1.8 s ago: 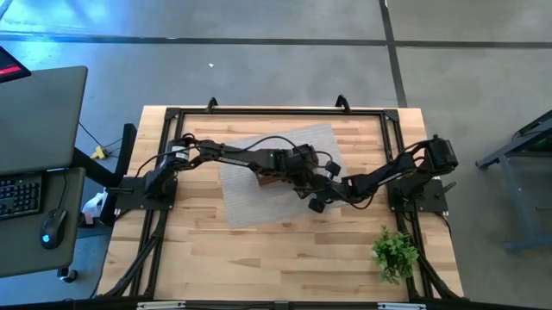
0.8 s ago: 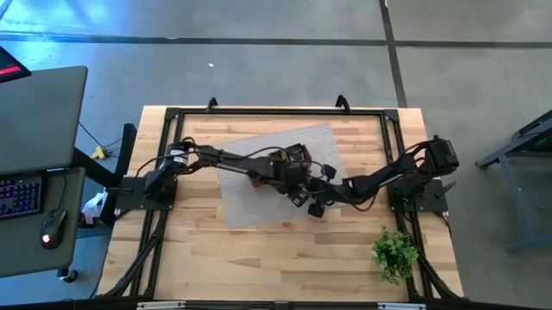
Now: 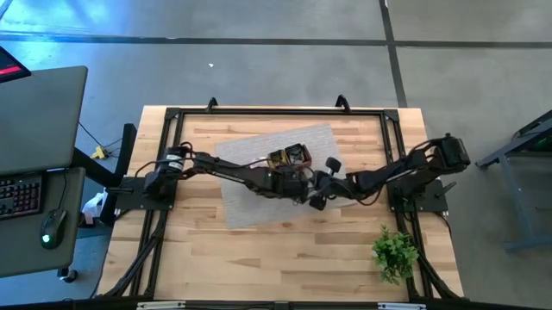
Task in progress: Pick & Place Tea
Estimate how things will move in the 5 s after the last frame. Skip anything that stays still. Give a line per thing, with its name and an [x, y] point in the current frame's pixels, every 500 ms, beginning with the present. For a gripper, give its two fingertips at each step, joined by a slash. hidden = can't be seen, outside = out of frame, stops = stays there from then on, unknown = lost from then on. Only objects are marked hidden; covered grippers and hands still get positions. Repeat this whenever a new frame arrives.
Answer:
robot's left gripper: [285, 185]/[293, 188] [288, 188]/[296, 190] [286, 188]/[294, 191] [286, 188]/[294, 191] [286, 188]/[294, 192] [290, 187]/[297, 191] [292, 187]/[299, 191] [299, 189]/[305, 194] stops

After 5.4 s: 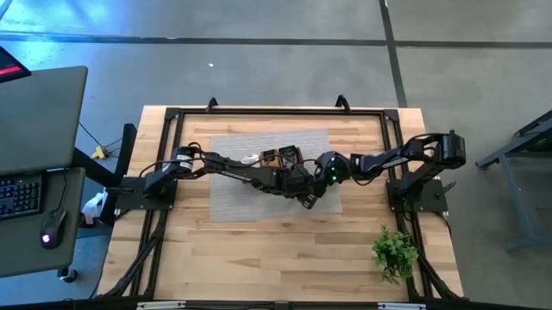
robot's left gripper: [301, 188]/[308, 193] [301, 184]/[308, 190] [287, 187]/[294, 192] [292, 187]/[299, 192] [293, 186]/[297, 193] [291, 186]/[298, 191] [291, 188]/[298, 192] [293, 187]/[300, 191] [281, 180]/[286, 184] [267, 163]/[272, 167] [251, 149]/[256, 152]

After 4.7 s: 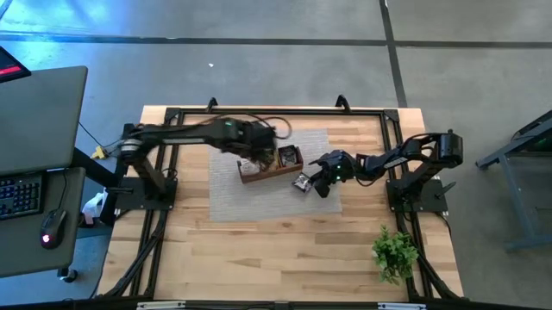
robot's left gripper: [254, 149]/[259, 153] [273, 164]/[277, 166] [290, 189]/[292, 191] [292, 197]/[296, 197] [289, 192]/[293, 191] [297, 189]/[301, 189] [299, 188]/[300, 188] [303, 184]/[304, 184] [302, 171]/[302, 171] [303, 174]/[303, 174] [299, 172]/[299, 172]
robot's right gripper: [314, 181]/[314, 181] [310, 183]/[310, 183] [308, 182]/[308, 182] [310, 184]/[310, 184] [310, 185]/[310, 185] [309, 185]/[309, 185] [308, 182]/[308, 182] [305, 176]/[306, 172] [313, 171]/[314, 163] [307, 178]/[307, 170] [306, 169]/[306, 168]

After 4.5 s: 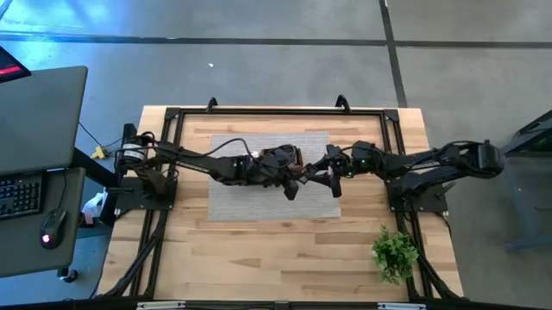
dark foil tea packet: [306, 174] [304, 174] [302, 173] [301, 173] [301, 173] [302, 173] [302, 172] [304, 166] [297, 158] [290, 158] [287, 158]
robot's left gripper: [303, 174]/[303, 174] [299, 172]/[299, 172] [299, 172]/[299, 172] [300, 172]/[300, 172] [300, 171]/[300, 171] [297, 168]/[297, 168] [295, 173]/[295, 173] [292, 172]/[292, 172] [283, 174]/[283, 174] [261, 161]/[261, 161] [243, 160]/[243, 160]
robot's right gripper: [307, 178]/[307, 170] [306, 169]/[306, 168] [306, 168]/[306, 161] [306, 171]/[306, 165] [306, 167]/[306, 167] [306, 169]/[306, 169] [307, 170]/[307, 170] [309, 165]/[309, 165] [307, 157]/[307, 157] [294, 157]/[294, 157] [292, 155]/[292, 154]

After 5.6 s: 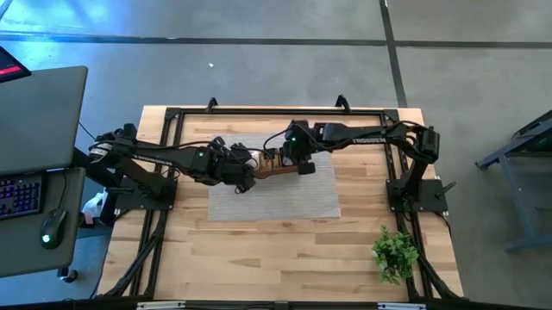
robot's left gripper: [243, 158]/[243, 158] [228, 150]/[228, 150] [218, 143]/[218, 143] [218, 143]/[218, 143] [209, 140]/[209, 140] [199, 153]/[199, 153] [210, 179]/[210, 179] [213, 195]/[213, 195] stops
robot's right gripper: [292, 154]/[292, 149] [291, 155]/[290, 147] [277, 159]/[277, 159] [282, 163]/[282, 163] [285, 148]/[285, 148] [332, 145]/[332, 145] [358, 162]/[358, 161] [355, 171]/[354, 170] stops

